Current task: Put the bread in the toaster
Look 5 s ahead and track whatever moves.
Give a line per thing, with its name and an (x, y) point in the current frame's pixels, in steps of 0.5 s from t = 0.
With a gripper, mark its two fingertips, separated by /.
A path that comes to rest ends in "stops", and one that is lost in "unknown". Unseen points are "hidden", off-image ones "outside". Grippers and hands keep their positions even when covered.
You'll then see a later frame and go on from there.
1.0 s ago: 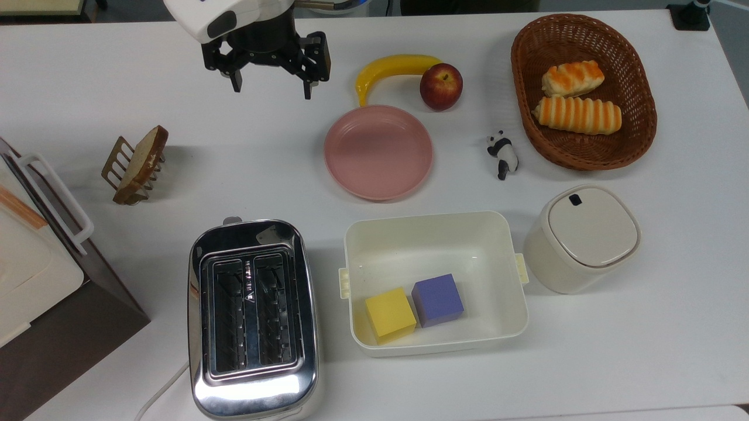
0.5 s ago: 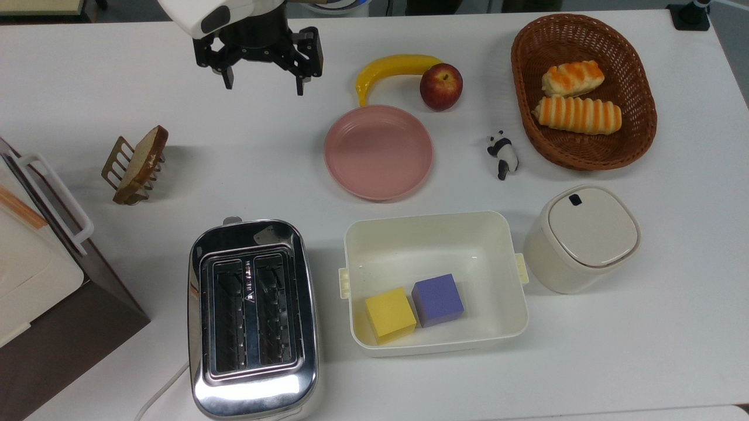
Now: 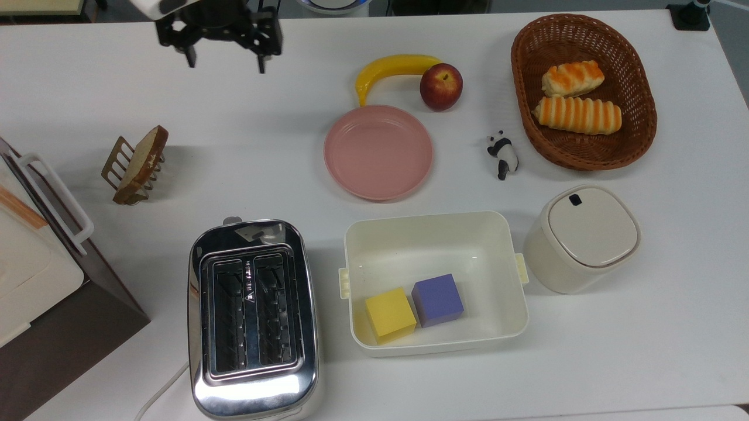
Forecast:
slice of bread: (140, 165) (140, 165) (140, 165) (140, 165) (129, 164) (122, 173) (187, 215) (247, 264) (268, 269) (272, 269) (256, 266)
gripper: (198, 63)/(263, 68) (155, 92)/(215, 100) (132, 122)/(178, 128) (144, 131)/(166, 134) (134, 129)/(139, 130) (122, 122)/(128, 123) (189, 144)/(196, 145) (261, 209)/(268, 209) (280, 213)/(286, 212) (282, 214)/(289, 213) (260, 208)/(266, 208)

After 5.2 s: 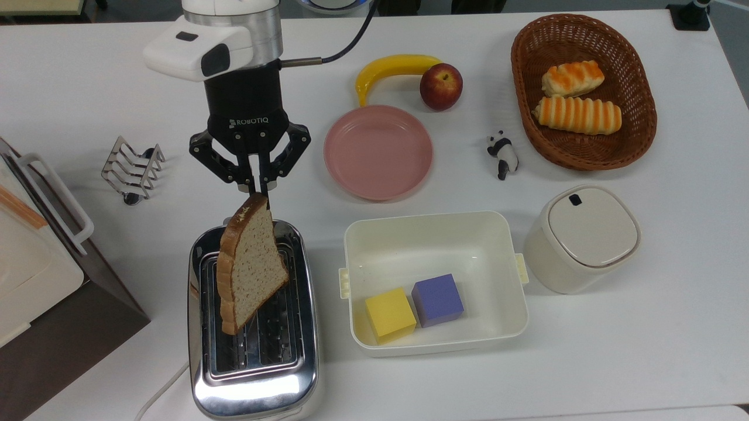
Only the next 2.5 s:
slice of bread: (249, 264) (255, 262) (256, 266) (266, 276) (278, 290) (277, 302)
gripper: (257, 208)/(263, 207) (262, 205)/(269, 205) (263, 211)/(270, 211) (269, 220)/(276, 219) (258, 229)/(292, 223) (238, 222)/(310, 210)

